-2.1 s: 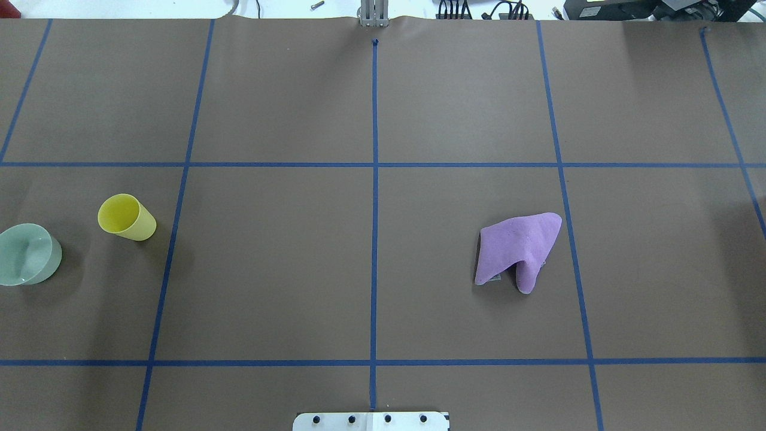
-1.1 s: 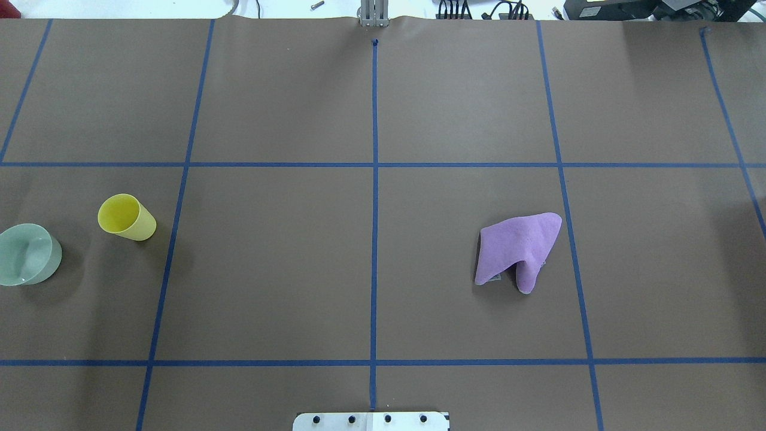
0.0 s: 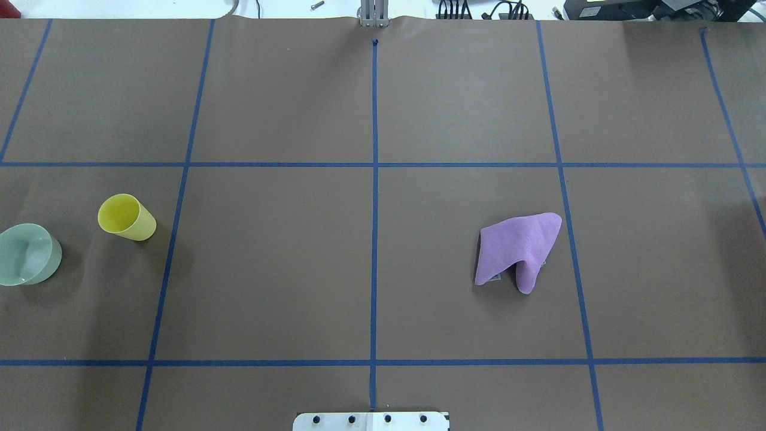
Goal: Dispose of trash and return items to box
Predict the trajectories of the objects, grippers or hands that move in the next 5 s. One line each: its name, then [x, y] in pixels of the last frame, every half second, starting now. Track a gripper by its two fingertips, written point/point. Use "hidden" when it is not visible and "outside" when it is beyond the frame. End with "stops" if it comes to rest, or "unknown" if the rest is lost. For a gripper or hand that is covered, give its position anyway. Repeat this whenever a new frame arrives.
pale green bowl: [27, 254] [27, 254] [27, 254] [27, 254] [27, 254] [27, 254] [29, 253] [33, 252] [23, 246] [2, 235] hidden
left gripper: outside outside outside outside [28, 230]/[19, 229] [16, 246]/[5, 247] [18, 246]/[9, 247] [14, 246]/[10, 247] [17, 248]/[12, 248] outside outside

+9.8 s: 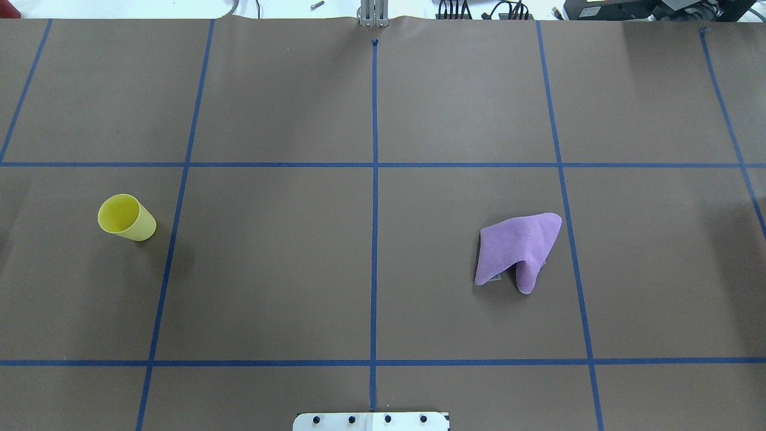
yellow cup: [126, 217] [126, 217] [126, 217] [126, 217] [126, 218] [120, 214] [73, 196] hidden hidden hidden hidden
left gripper: outside [116, 189]/[75, 190] [114, 198]/[75, 199] [111, 210]/[79, 210] [110, 215]/[95, 215] [105, 213]/[97, 212] [55, 194]/[48, 194] outside outside outside outside

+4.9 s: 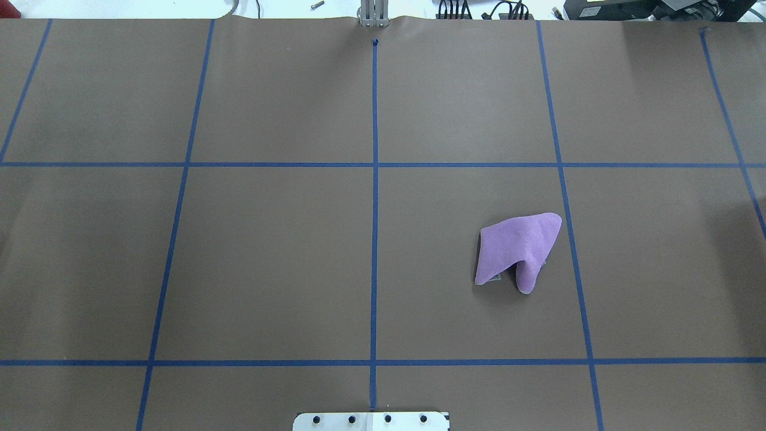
left gripper: outside outside outside outside outside outside [18, 166]/[0, 165] [39, 165]/[2, 164] stops
right gripper: outside outside outside outside outside outside [712, 202]/[754, 205] [646, 211]/[689, 214] [557, 214]/[602, 225] [497, 220]/[539, 235] [503, 233]/[534, 245]

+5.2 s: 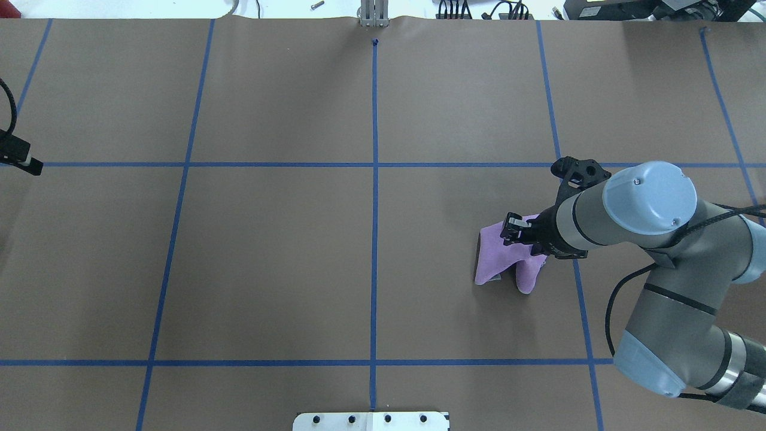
purple cloth: [517, 249] [515, 251] [543, 224] [652, 200] hidden hidden hidden hidden hidden hidden hidden
left gripper: [41, 169]/[4, 166] [39, 170]/[2, 167] [37, 170]/[0, 168] [34, 172]/[0, 169] [32, 175]/[0, 173] [33, 176]/[0, 174] [33, 175]/[0, 173] [29, 174]/[0, 171] [19, 175]/[0, 172] outside outside
right gripper: [505, 238]/[531, 249] [512, 237]/[524, 244] [561, 208]/[566, 213] [683, 181]/[688, 184] outside outside outside outside outside outside outside

